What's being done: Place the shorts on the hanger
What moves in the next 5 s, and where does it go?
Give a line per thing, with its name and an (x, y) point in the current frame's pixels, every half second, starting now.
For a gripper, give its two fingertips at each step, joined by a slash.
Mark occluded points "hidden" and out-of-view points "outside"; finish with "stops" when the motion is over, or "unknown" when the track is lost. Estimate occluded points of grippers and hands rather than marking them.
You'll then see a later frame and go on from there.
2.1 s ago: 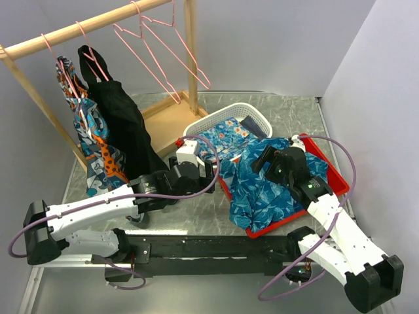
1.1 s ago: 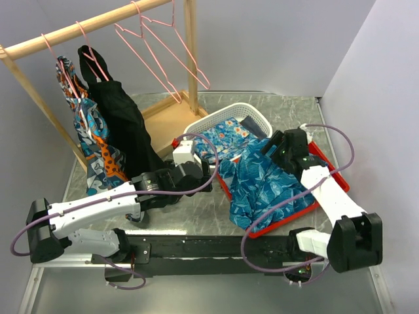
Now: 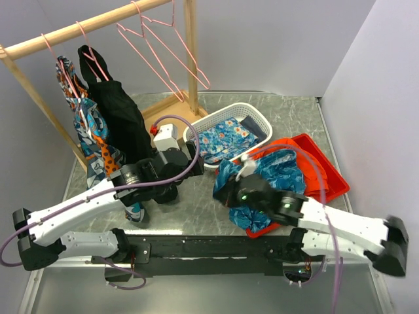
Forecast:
blue leaf-print shorts: (261, 187) (258, 187) (256, 188) (259, 189) (259, 189) (260, 189) (260, 183) (258, 177) (258, 180) (259, 180) (263, 176)
robot's left gripper: (178, 164)/(202, 160) (201, 170)/(220, 170) (217, 161)/(236, 161) (217, 173)/(233, 174) (220, 176)/(232, 177) (220, 174)/(236, 174) (227, 163)/(243, 165) (229, 146)/(248, 150) (246, 151)/(266, 160) (251, 146)/(269, 152) (238, 152)/(251, 154)
robot's right gripper: (214, 194)/(215, 194) (227, 195)/(244, 195) (263, 170)/(279, 177) (283, 157)/(297, 167) (288, 154)/(298, 163) (291, 159)/(291, 159) (285, 137)/(285, 137) (275, 126)/(275, 126) (271, 133)/(271, 133) (275, 136)/(275, 136) (293, 127)/(293, 127)

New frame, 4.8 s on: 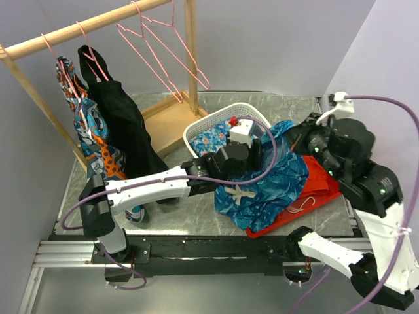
blue leaf-print shorts: (263, 177) (263, 175) (256, 182) (254, 186) (255, 186) (253, 185) (245, 179) (242, 176) (241, 175) (240, 176) (240, 170)
robot's left gripper: (247, 149)/(262, 153) (219, 146)/(230, 146) (213, 147)/(216, 147) (213, 159)/(225, 162) (216, 164)/(225, 168) (220, 154)/(220, 154) (209, 131)/(209, 131) (212, 132)/(212, 132) (211, 133)/(211, 133) (209, 132)/(209, 132) (205, 130)/(205, 130)
robot's right gripper: (286, 129)/(286, 129) (299, 131)/(299, 131) (278, 147)/(280, 147) (271, 152)/(272, 153) (273, 148)/(275, 148) (271, 151)/(275, 152) (260, 178)/(276, 181) (234, 200)/(251, 199) (237, 200)/(247, 200) (242, 197)/(250, 198) (254, 187)/(254, 187)

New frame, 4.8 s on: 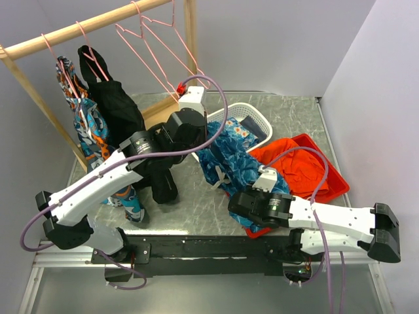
blue leaf-print shorts: (240, 176) (240, 157) (226, 153) (216, 169) (212, 177) stops
pink wire hanger: (148, 56) (148, 56) (148, 56) (148, 56) (148, 56) (149, 56) (151, 55) (153, 54) (148, 55) (146, 62) (140, 82)
robot's left gripper: (206, 131)/(206, 131) (193, 110)/(193, 110) (176, 96)/(176, 96) (191, 149)/(206, 151) (148, 78)/(167, 69) (150, 71)/(164, 64) (158, 61)/(162, 59) (160, 59)/(160, 59) (150, 55)/(150, 54) (153, 61)/(153, 61) (141, 85)/(141, 85)
robot's right gripper: (247, 197)/(250, 198) (271, 128)/(271, 128) (293, 103)/(293, 103) (264, 173)/(264, 173) (256, 172)/(256, 172) (255, 172)/(255, 172) (253, 172)/(253, 172) stops

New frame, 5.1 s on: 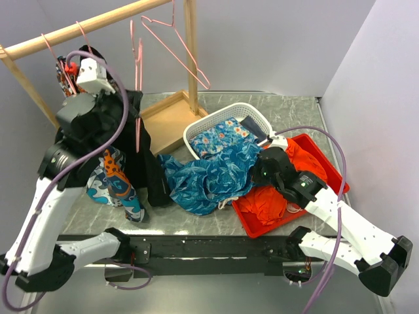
blue leaf-print shorts: (212, 177) (212, 177) (213, 177) (215, 177) (215, 176) (216, 175) (216, 176) (218, 177) stops
pink wire hanger: (137, 88) (153, 121) (186, 174) (195, 199) (205, 193) (216, 184) (226, 184) (230, 181) (239, 182) (245, 194) (246, 196)
robot's left gripper: (141, 92)/(141, 92) (148, 129)/(148, 129) (182, 181)/(182, 181) (183, 205)/(184, 206) (198, 197)/(198, 197) (209, 189)/(209, 190) (223, 190)/(223, 190) (226, 188)/(226, 188) (230, 190)/(231, 190) (234, 186)/(242, 197) (202, 168)/(217, 171)
robot's right gripper: (251, 170)/(251, 170) (258, 173)/(258, 173) (267, 172)/(267, 172) (266, 171)/(266, 171) (266, 171)/(266, 171) (260, 169)/(260, 169) (251, 167)/(256, 168) (264, 152)/(281, 162) (255, 156)/(266, 168) (262, 166)/(262, 166) (267, 165)/(267, 165)

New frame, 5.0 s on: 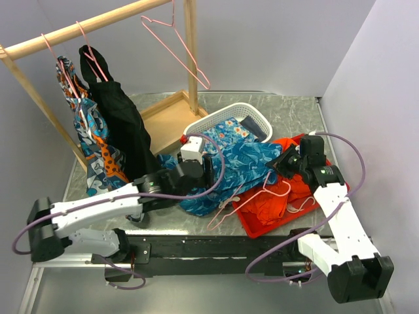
blue leaf-print shorts: (221, 176) (222, 175) (225, 168) (227, 163) (227, 165) (229, 171) (228, 173) (227, 173) (227, 172) (229, 168) (225, 162)
pink wire hanger: (246, 196) (245, 192) (244, 175) (243, 159) (244, 159) (241, 165) (241, 167) (241, 168) (241, 166) (240, 153) (228, 136)
robot's left gripper: (200, 169)/(214, 172) (194, 177)/(207, 180) (197, 179)/(197, 179) (198, 182)/(198, 182) (207, 179)/(207, 179) (227, 177)/(236, 179) (208, 173)/(224, 181) (211, 180)/(225, 192) (227, 179)/(229, 181) (225, 177)/(225, 177) (215, 163)/(215, 163)
robot's right gripper: (267, 165)/(268, 165) (268, 162)/(268, 163) (272, 144)/(272, 145) (274, 132)/(274, 133) (280, 135)/(280, 136) (272, 143)/(272, 144) (268, 146)/(268, 147) (267, 146)/(267, 147) (265, 145)/(266, 146) (258, 127)/(272, 141) (276, 105)/(295, 117)

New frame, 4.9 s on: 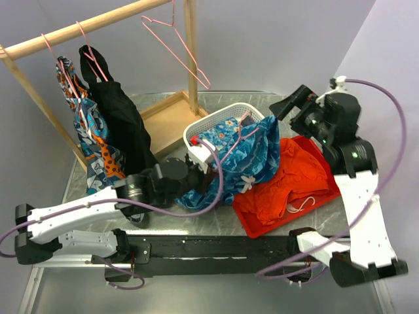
blue leaf-print shorts: (228, 164) (217, 157) (204, 157) (188, 158) (178, 154) (171, 148) (166, 136) (163, 128) (159, 121) (155, 115) (155, 122)
pink wire hanger: (234, 144) (211, 113) (190, 109) (166, 105) (148, 101) (140, 94) (148, 75) (144, 65) (137, 57) (130, 48) (132, 57)
robot's left gripper: (218, 171)/(219, 172) (189, 145)/(189, 145) (169, 150)/(169, 150) (149, 147)/(149, 147) (141, 141)/(141, 141) (145, 129)/(145, 129) (163, 109)/(164, 109) (165, 93)/(165, 93) (160, 82)/(161, 82) (146, 68)/(146, 68) (146, 79)/(149, 77)
robot's right gripper: (272, 106)/(290, 119) (284, 94)/(301, 110) (237, 120)/(251, 131) (198, 135)/(212, 140) (187, 124)/(202, 132) (198, 130)/(215, 139) (209, 126)/(227, 137) (217, 130)/(235, 139) (217, 132)/(236, 139) stops

